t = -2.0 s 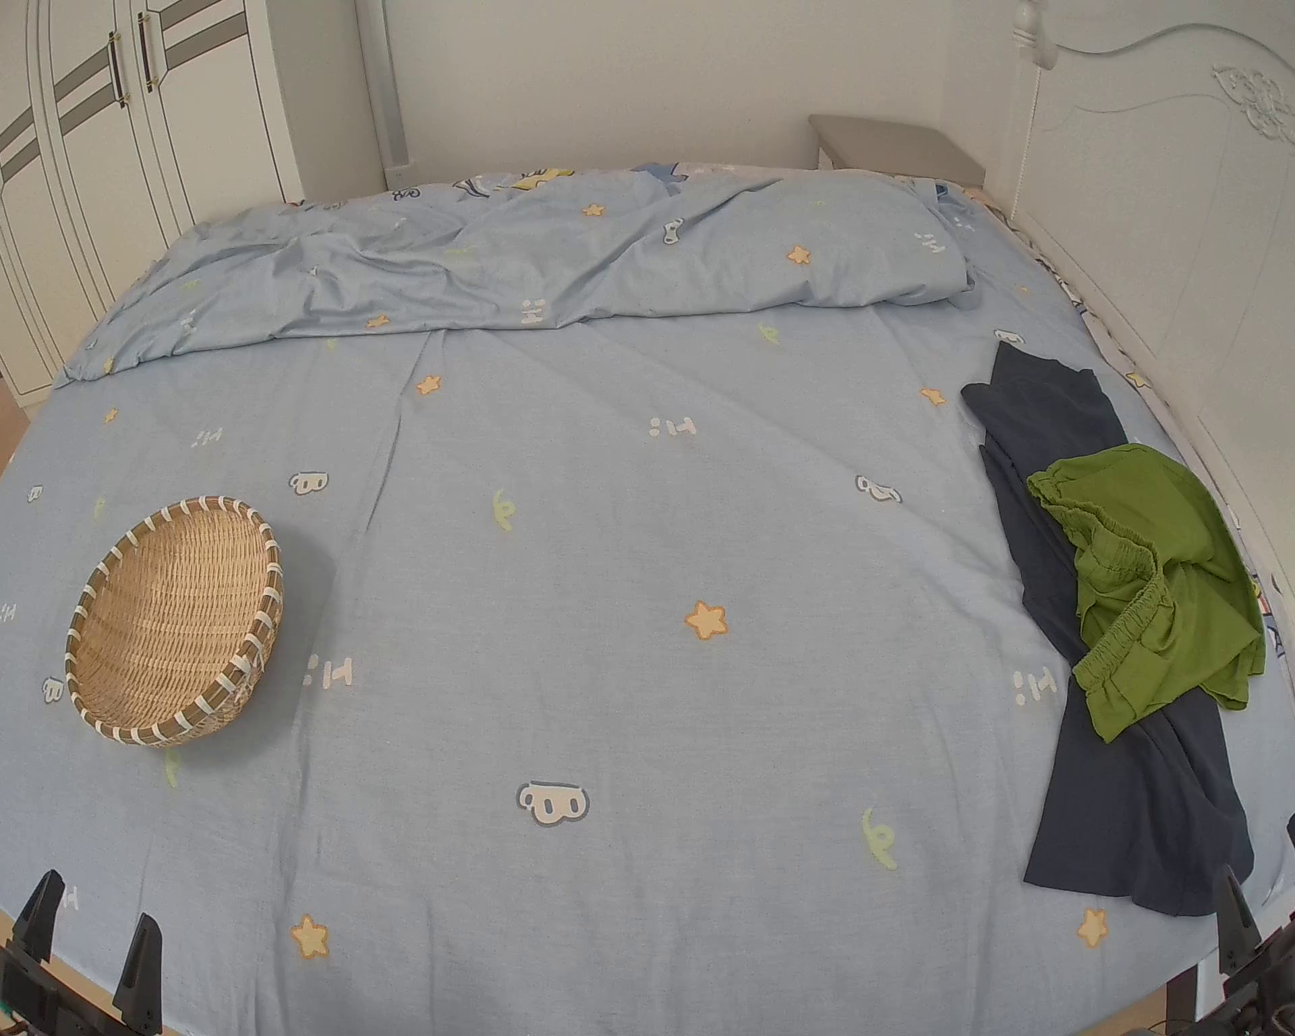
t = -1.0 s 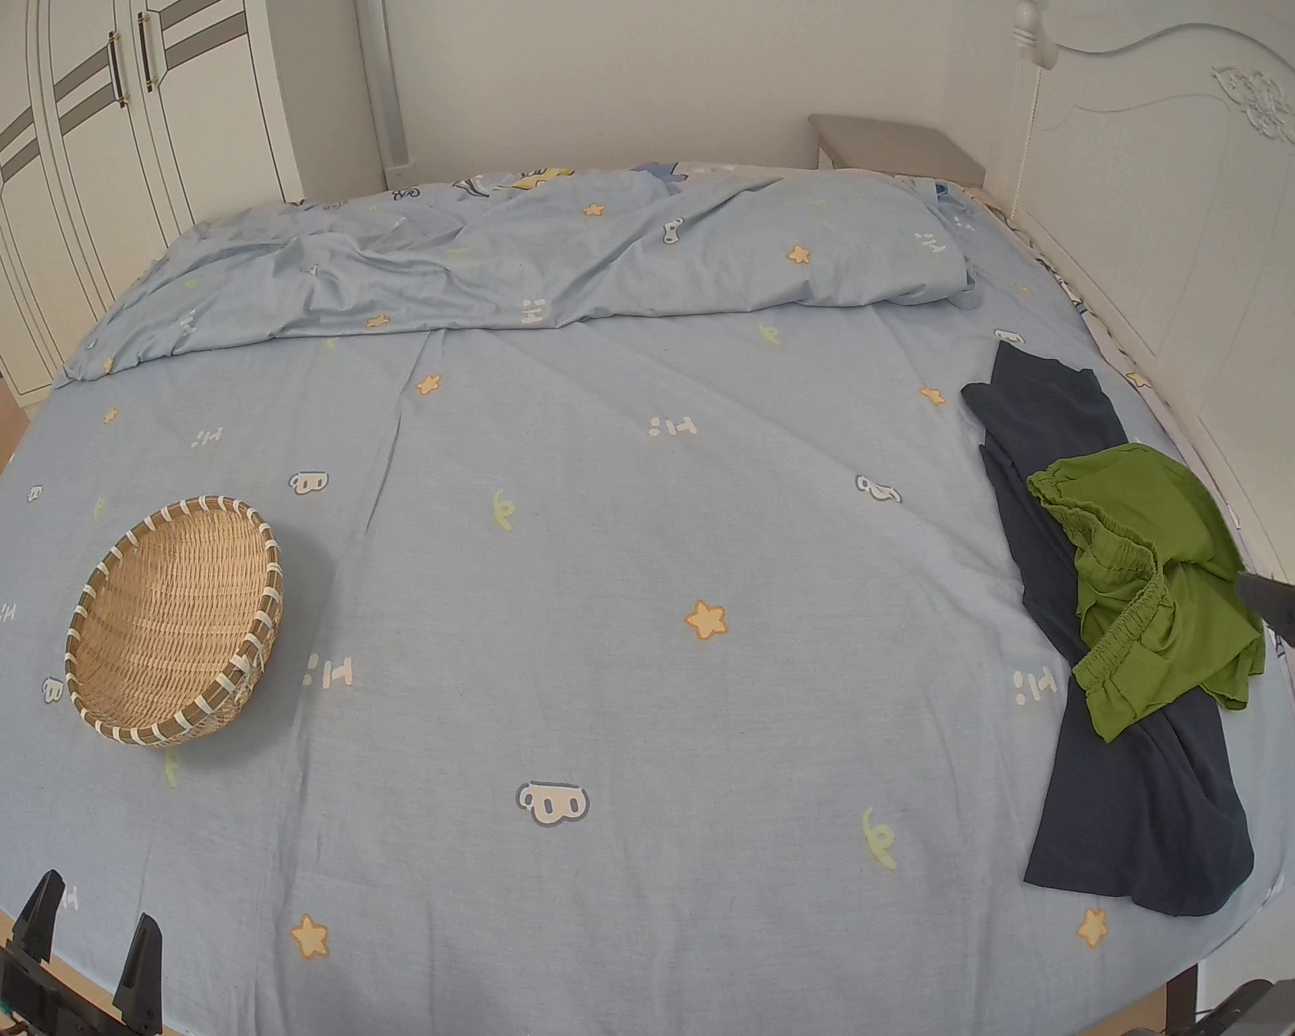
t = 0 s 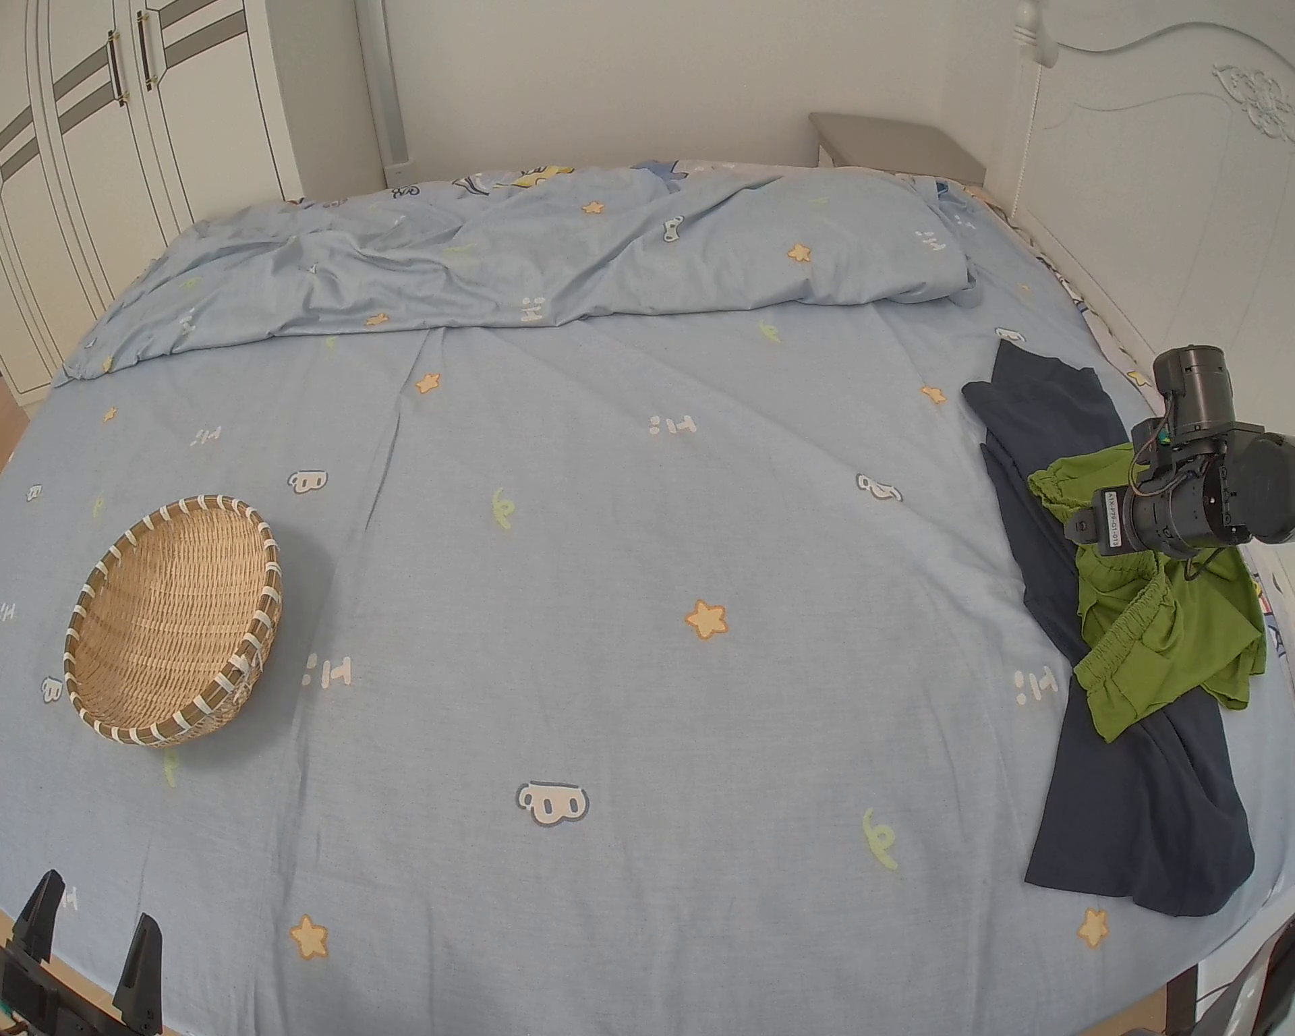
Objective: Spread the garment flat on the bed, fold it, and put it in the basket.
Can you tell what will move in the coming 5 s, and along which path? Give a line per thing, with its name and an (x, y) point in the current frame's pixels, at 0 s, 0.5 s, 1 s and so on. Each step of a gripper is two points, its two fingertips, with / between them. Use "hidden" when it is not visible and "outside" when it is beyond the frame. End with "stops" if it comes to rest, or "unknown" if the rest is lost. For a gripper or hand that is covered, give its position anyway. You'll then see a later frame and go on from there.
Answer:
green shorts: (1157, 583) (1157, 583) (1155, 583) (1158, 578) (1140, 601) (1045, 637) (907, 670) (787, 701) (738, 725) (718, 735) (718, 735)
robot's left gripper: (53, 867)/(142, 912) (53, 867)/(142, 912) (53, 867)/(142, 912) (53, 867)/(142, 912) (53, 867)/(142, 912) (53, 867)/(142, 912) (53, 867)/(142, 912) (53, 867)/(142, 912) (53, 867)/(143, 913) (30, 844)/(113, 900) (142, 827)/(201, 930)
robot's right gripper: (1065, 530)/(1146, 515) (1049, 540)/(1129, 524) (1083, 539)/(1091, 538) (1092, 526)/(1102, 524) (1055, 454)/(1065, 459) (989, 472)/(1001, 478) (858, 460)/(873, 467) (582, 424)/(600, 433) (464, 530)/(621, 565) (659, 440)/(790, 509) (926, 477)/(995, 554)

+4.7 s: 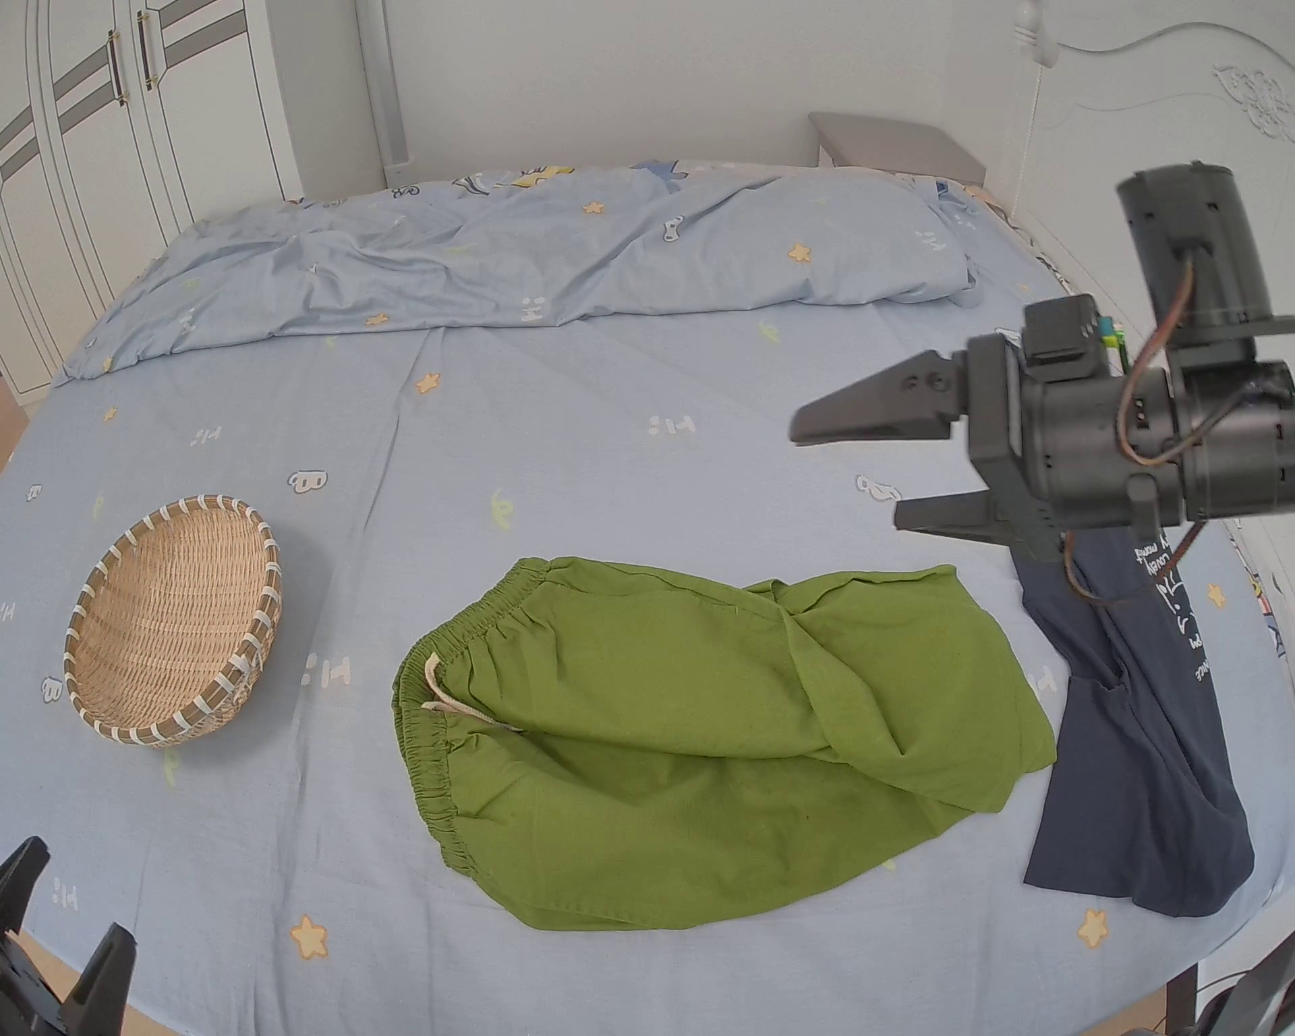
green shorts: (718, 735) (718, 735) (718, 735) (718, 735) (718, 735) (718, 736) (711, 739) (681, 765) (639, 800) (626, 810) (625, 811)
robot's left gripper: (35, 832)/(112, 918) (206, 796)/(258, 876) (352, 779)/(390, 822) (398, 812)/(432, 849) (439, 811)/(477, 854) (469, 827)/(481, 847) (468, 849)/(472, 852) (410, 872)/(413, 868) (335, 911)/(339, 910) (319, 905)/(324, 904) (299, 922)/(339, 911)
robot's right gripper: (791, 426)/(892, 509) (971, 501)/(1031, 572) (1024, 552)/(1075, 599) (1039, 561)/(1087, 602) (1041, 561)/(1088, 603) (1038, 565)/(1087, 606) (1039, 564)/(1088, 606) (1037, 597)/(1089, 632) (1024, 764)/(1086, 768) (997, 843)/(1050, 841) (996, 847)/(1049, 846)

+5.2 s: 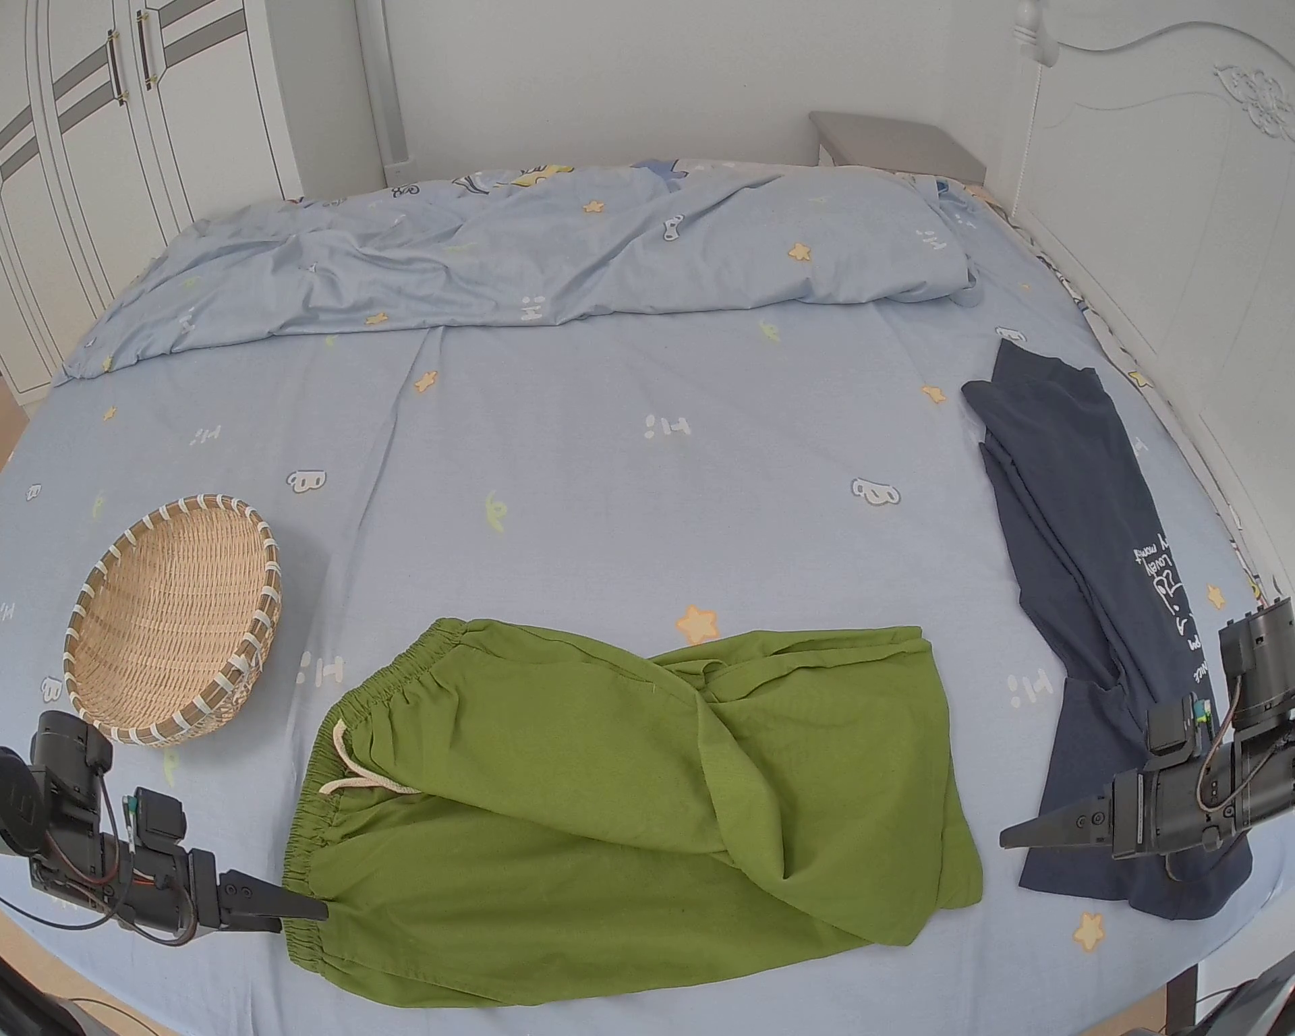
green shorts: (625, 811) (625, 811) (625, 811) (625, 811) (625, 811) (625, 811) (614, 794) (607, 783) stops
robot's left gripper: (276, 916)/(318, 902) (231, 706)/(276, 682) (351, 582)/(410, 546) (402, 617)/(460, 584) (427, 644)/(483, 613) (451, 636)/(457, 633) (395, 585)/(401, 581) (368, 556)/(373, 552) stops
robot's right gripper: (998, 839)/(1051, 838) (1024, 676)/(1070, 683) (1020, 581)/(1066, 586) (1012, 588)/(1059, 591) (1003, 597)/(1051, 599) (1001, 598)/(1050, 600) (999, 601)/(1048, 603) (950, 700)/(1006, 671) (841, 883)/(926, 795) (774, 911)/(865, 818) (748, 923)/(837, 833)

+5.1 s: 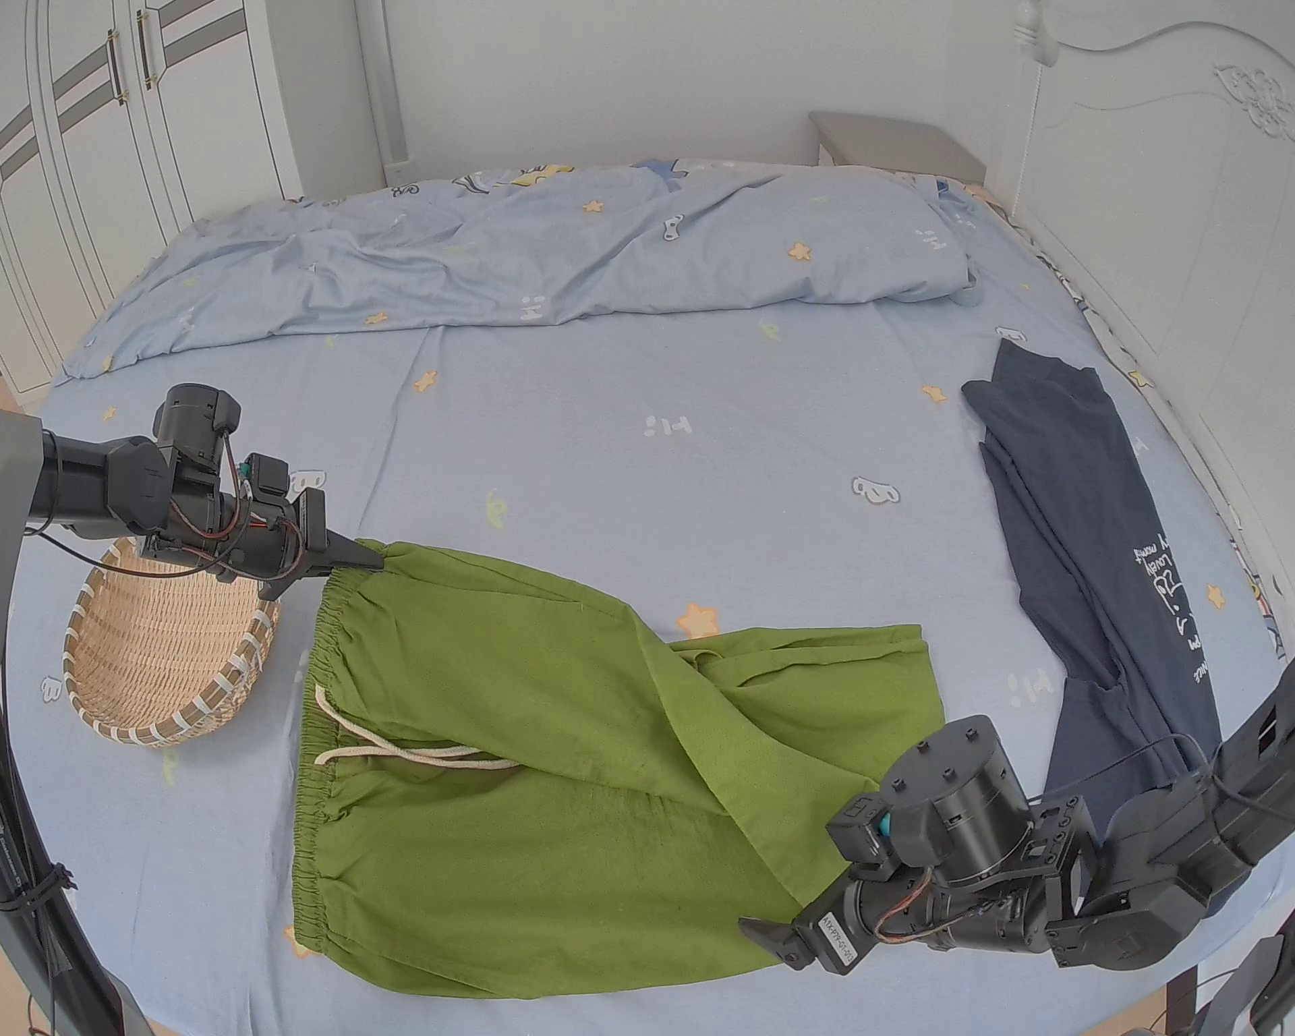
green shorts: (607, 783) (607, 783) (607, 783) (608, 781) (611, 777) (615, 772) (615, 771) (615, 771) (615, 770) (619, 760) (639, 715)
robot's left gripper: (367, 560)/(373, 556) (366, 558)/(371, 554) (366, 558)/(371, 553) (364, 556)/(369, 552) (363, 555)/(368, 550) (361, 549)/(367, 544) (362, 549)/(367, 545) (363, 551)/(369, 546) (363, 550)/(369, 546) (363, 551)/(368, 546) (358, 535)/(363, 531)
robot's right gripper: (739, 920)/(829, 831) (734, 912)/(826, 832) (790, 872)/(796, 867) (806, 848)/(812, 843) (880, 724)/(886, 720) (950, 624)/(956, 623) (930, 625)/(1005, 612) (914, 632)/(980, 638) (890, 663)/(947, 665) (926, 640)/(931, 640) (959, 469)/(963, 470)

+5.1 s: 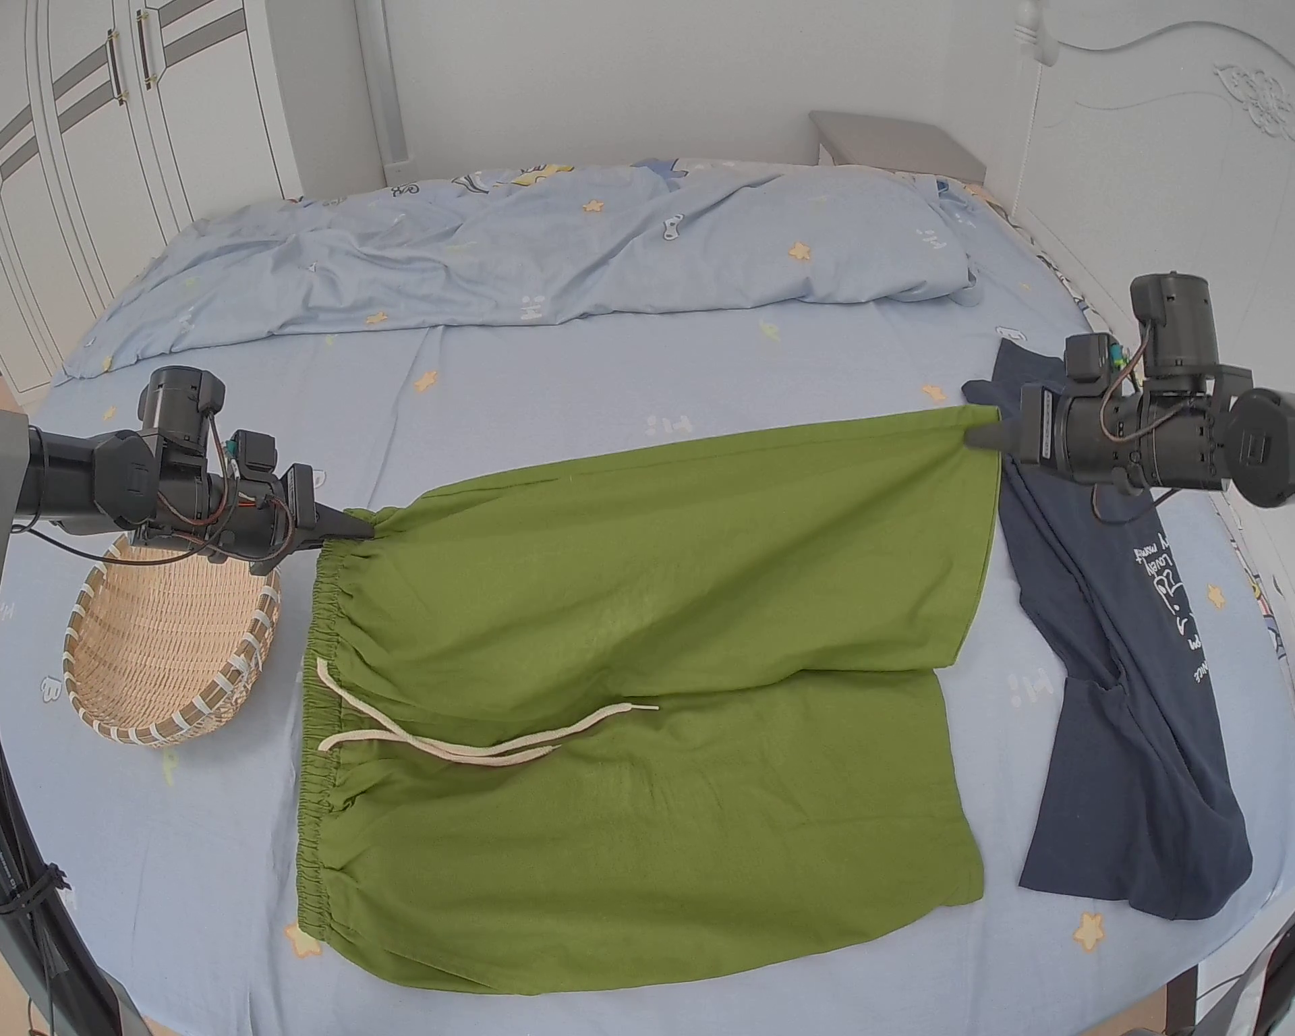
green shorts: (643, 706) (643, 690) (639, 675) (631, 687) (627, 704) stops
robot's left gripper: (355, 531)/(360, 527) (342, 514)/(348, 510) (331, 499)/(337, 495) (321, 490)/(326, 487) (325, 498)/(337, 490) (314, 509)/(362, 478) (300, 522)/(347, 478) (280, 688)/(319, 640) (287, 873)/(329, 876) (316, 878)/(356, 879) (341, 883)/(347, 883)
robot's right gripper: (968, 436)/(973, 438) (965, 395)/(969, 396) (920, 355)/(925, 356) (883, 408)/(887, 408) (870, 441)/(883, 443) (848, 453)/(913, 463) (906, 438)/(971, 463) (950, 571)/(1009, 601) (944, 741)/(997, 752) (953, 757)/(1003, 761) (954, 757)/(1005, 761)

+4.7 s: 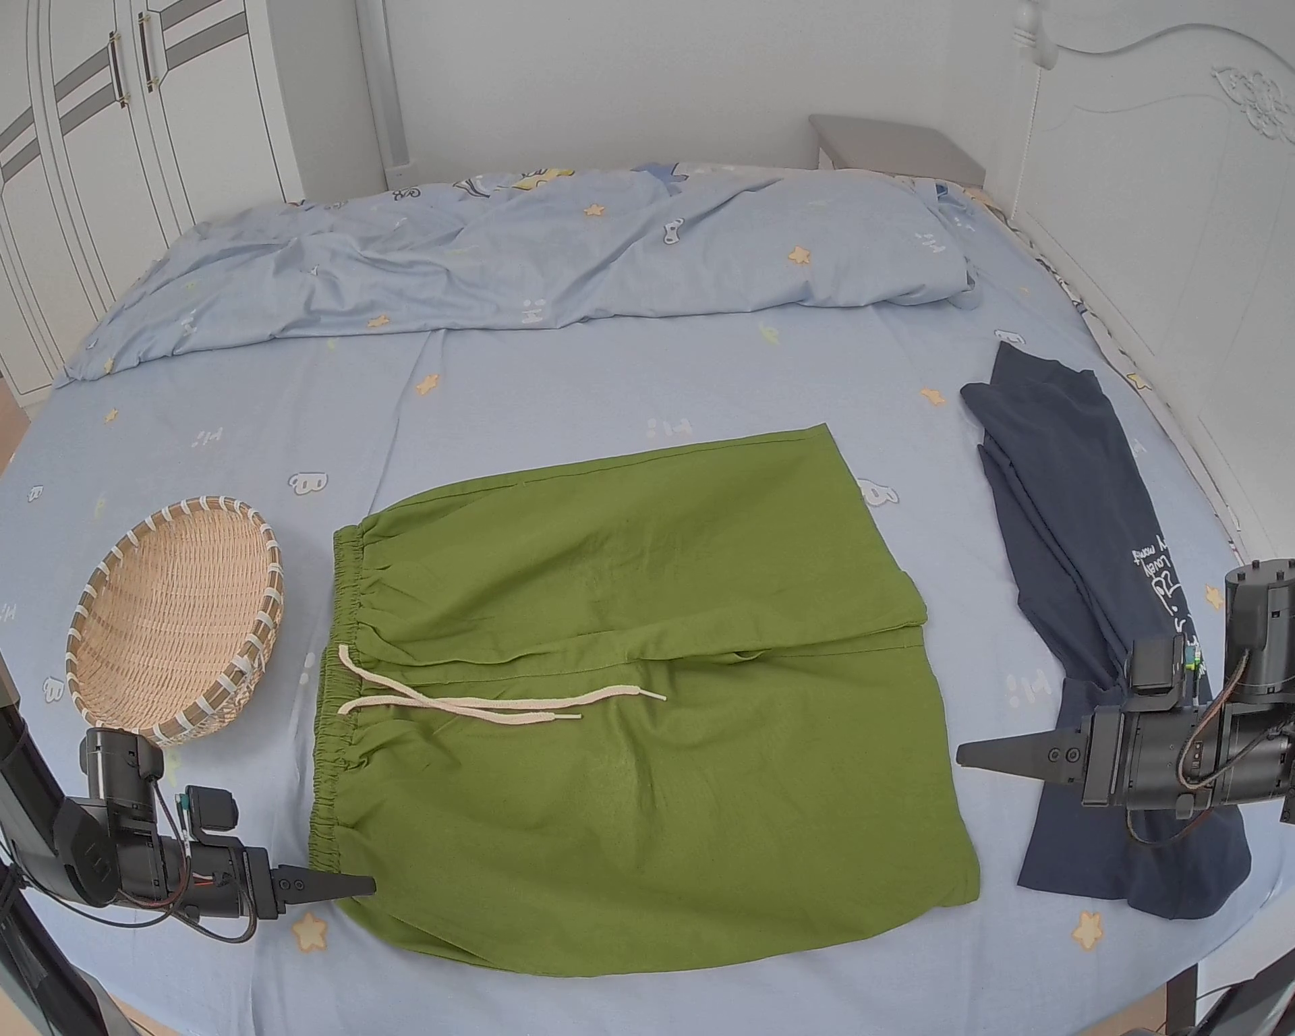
green shorts: (629, 712) (627, 716) (625, 718) (623, 718) (623, 718) (624, 719) (625, 720) (629, 738) (632, 755) (628, 723) (623, 692)
robot's left gripper: (327, 879)/(367, 881) (333, 886)/(337, 886) (309, 910)/(313, 910) (307, 909)/(311, 909) (307, 908)/(311, 908) (305, 903)/(309, 903) (305, 904)/(309, 904) (297, 927)/(302, 926) (285, 974)/(289, 972) (277, 975)/(281, 973) (220, 853)/(224, 850)
robot's right gripper: (954, 754)/(1004, 759) (953, 767)/(1004, 770) (946, 922)/(1000, 904) (915, 938)/(964, 924) (904, 918)/(951, 913) (899, 888)/(942, 889) (927, 894)/(931, 894) (948, 954)/(952, 954) (967, 996)/(971, 994) (976, 943)/(980, 943) (1002, 736)/(1005, 738)

